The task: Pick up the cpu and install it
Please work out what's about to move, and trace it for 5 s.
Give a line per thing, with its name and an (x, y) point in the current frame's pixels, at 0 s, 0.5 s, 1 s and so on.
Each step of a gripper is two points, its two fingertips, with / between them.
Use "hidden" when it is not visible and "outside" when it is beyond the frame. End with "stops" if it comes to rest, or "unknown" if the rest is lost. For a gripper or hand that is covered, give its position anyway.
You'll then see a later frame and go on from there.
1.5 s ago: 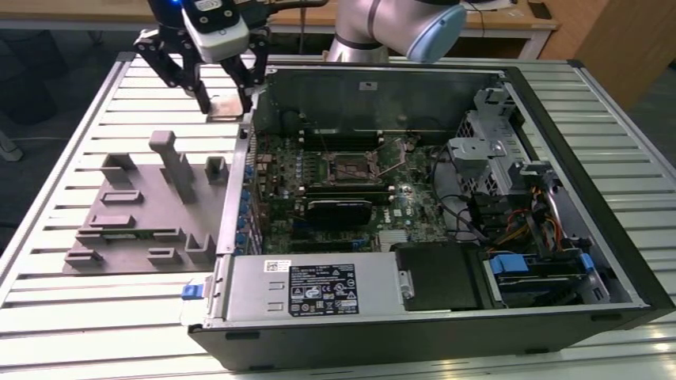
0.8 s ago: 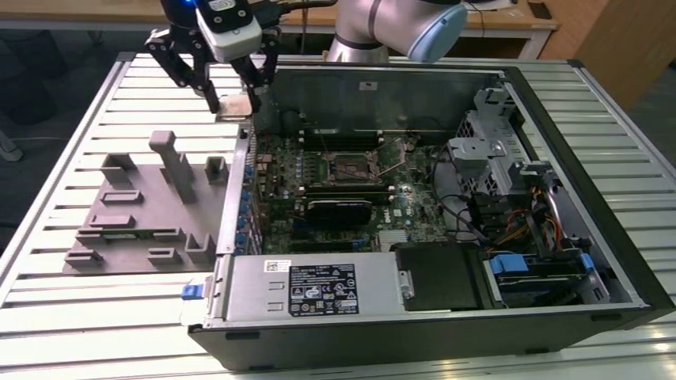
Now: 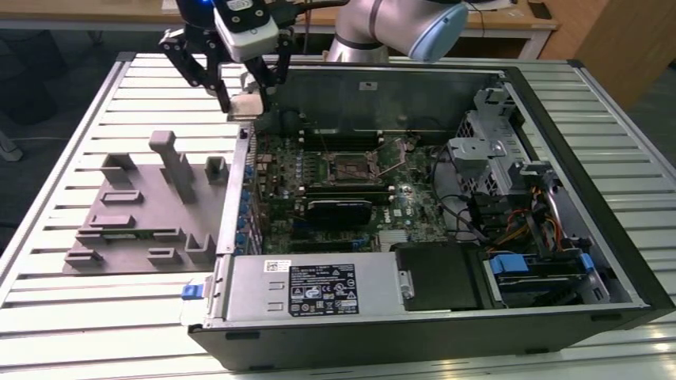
silver square CPU: (245, 107) (253, 106) (260, 106) (268, 105) (276, 105) (283, 104) (290, 103) (297, 105) (303, 107) (310, 109) (316, 111)
gripper: (265, 108)/(230, 109) (272, 107)/(237, 108) (279, 107)/(245, 108) (287, 106)/(252, 107) (294, 106)/(259, 107) (301, 106)/(267, 106) (308, 105)/(274, 106) (316, 105)/(282, 106) (324, 104)/(290, 105) (331, 106)/(297, 107) (335, 111)/(302, 111)

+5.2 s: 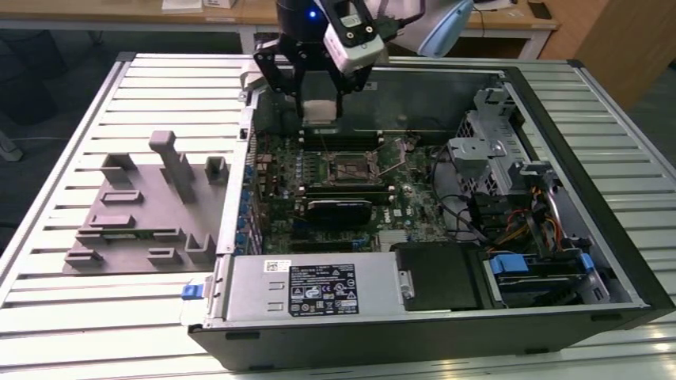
silver square CPU: (319, 112) (323, 116) (327, 120) (331, 124) (335, 128) (339, 132) (343, 135) (346, 137) (347, 139) stops
gripper: (336, 113)/(303, 113) (340, 117)/(308, 118) (344, 120)/(312, 121) (347, 124)/(316, 124) (350, 128)/(319, 129) (354, 132)/(323, 133) (358, 135)/(328, 136) (361, 138)/(331, 138) (363, 140)/(334, 140) stops

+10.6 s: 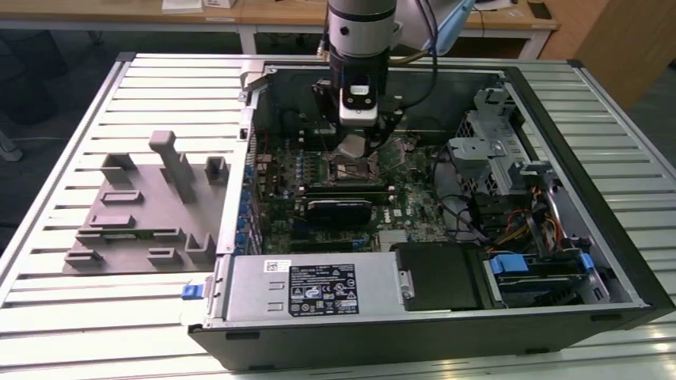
gripper: (367, 153)/(344, 143) (366, 155)/(344, 142) (366, 156)/(345, 142) (365, 157)/(346, 142) (364, 158)/(346, 142) (362, 159)/(347, 142) (361, 160)/(348, 142) (359, 161)/(349, 142) (358, 161)/(350, 143) stops

